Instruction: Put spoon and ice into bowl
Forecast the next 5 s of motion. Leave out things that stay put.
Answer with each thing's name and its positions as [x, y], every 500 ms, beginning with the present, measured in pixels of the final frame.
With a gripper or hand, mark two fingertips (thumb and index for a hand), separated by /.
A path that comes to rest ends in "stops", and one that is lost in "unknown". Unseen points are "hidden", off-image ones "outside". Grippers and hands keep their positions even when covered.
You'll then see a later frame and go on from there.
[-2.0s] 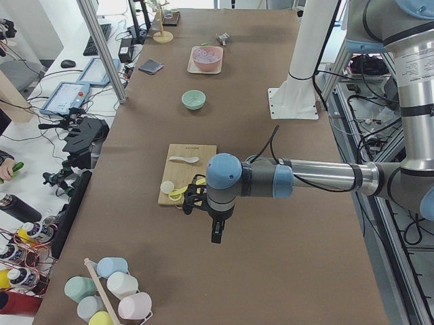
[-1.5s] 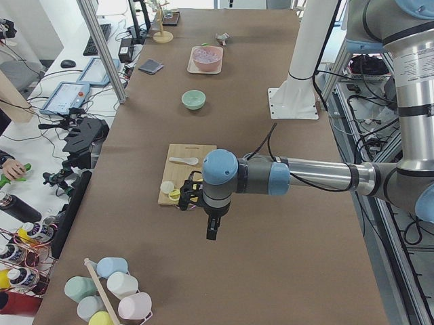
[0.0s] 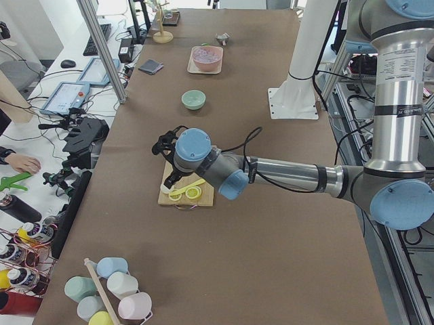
white spoon: hidden hidden [184, 160] [184, 160] [184, 160] [185, 159] [184, 155] [183, 139] [184, 118] [187, 102] [190, 100]
green plastic tool: [12, 181] [10, 181] [8, 180] [7, 179] [6, 178] [5, 178] [5, 178] [4, 178] [3, 179] [2, 180] [0, 182]
human hand: [35, 162]/[40, 168] [33, 162]/[37, 169] [31, 163]/[34, 170] [30, 163]/[32, 170] [29, 163]/[31, 170] [28, 162]/[30, 170] [27, 163]/[30, 170] [27, 163]/[29, 171] [27, 164]/[29, 171] [25, 165]/[27, 172] [21, 166]/[23, 173]
robot's left gripper: [173, 183]/[189, 165] [170, 171]/[183, 155] [174, 162]/[182, 146] [178, 161]/[183, 147] [180, 165]/[185, 153] [181, 164]/[184, 158] [182, 158]/[184, 155] [179, 141]/[180, 138] [181, 117]/[181, 114] [186, 103]/[186, 100] [190, 102]/[190, 99]
robot's right gripper: [213, 11]/[209, 8] [206, 30]/[203, 25] [206, 40]/[204, 33] [206, 46]/[207, 38] [207, 47]/[207, 39] [207, 47]/[207, 39] [207, 47]/[207, 39] [207, 47]/[207, 40] [207, 48]/[206, 41] stops

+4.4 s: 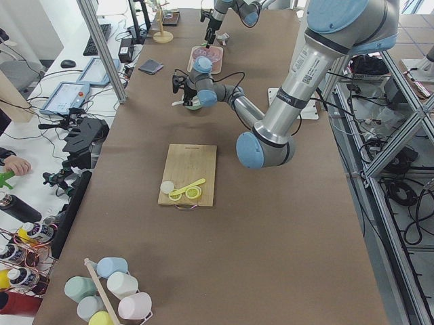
human hand: [26, 165]/[28, 171] [22, 166]/[24, 173] [20, 165]/[22, 172] [19, 164]/[20, 171] [17, 163]/[18, 171] [17, 162]/[18, 170] [17, 162]/[19, 169] [17, 163]/[19, 170] stops
robot's left gripper: [185, 105]/[185, 102] [189, 102]/[189, 99] [193, 101]/[193, 97] [195, 101]/[196, 88] [186, 113]/[191, 100] [186, 114]/[190, 102] [186, 115]/[190, 102] [186, 115]/[191, 103] [186, 115]/[191, 103] [178, 117]/[184, 104] [155, 138]/[168, 125]
robot's right gripper: [207, 50]/[206, 42] [207, 51]/[206, 44] [208, 52]/[207, 45] [209, 53]/[208, 45] [212, 57]/[211, 50] [215, 60]/[213, 54] [216, 61]/[215, 57] [216, 61]/[215, 57] [215, 60]/[214, 58] [208, 60]/[208, 58] [204, 64]/[204, 62]

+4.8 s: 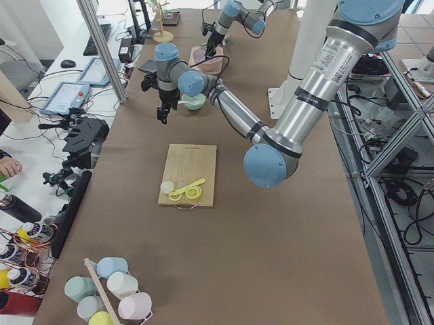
clear ice cube: [207, 56] [202, 69] [196, 83] [195, 89] [194, 94] [194, 98] [194, 101] stops
robot's left gripper: [165, 124]/[174, 111] [150, 167]/[162, 150] [152, 202]/[162, 182] [157, 214]/[168, 193] [159, 216]/[169, 195] [167, 223]/[176, 201] [191, 231]/[198, 207] [203, 233]/[208, 209] [202, 233]/[208, 209] [203, 233]/[209, 210] [205, 240]/[211, 217]
robot's right gripper: [206, 61]/[205, 59] [202, 70]/[202, 68] [196, 84]/[196, 82] [196, 95]/[196, 93] [196, 99]/[198, 92] [192, 95]/[196, 86] [190, 78]/[194, 71] [193, 50]/[194, 43] [206, 23]/[204, 16] [224, 6]/[222, 0] [235, 8]/[234, 2]

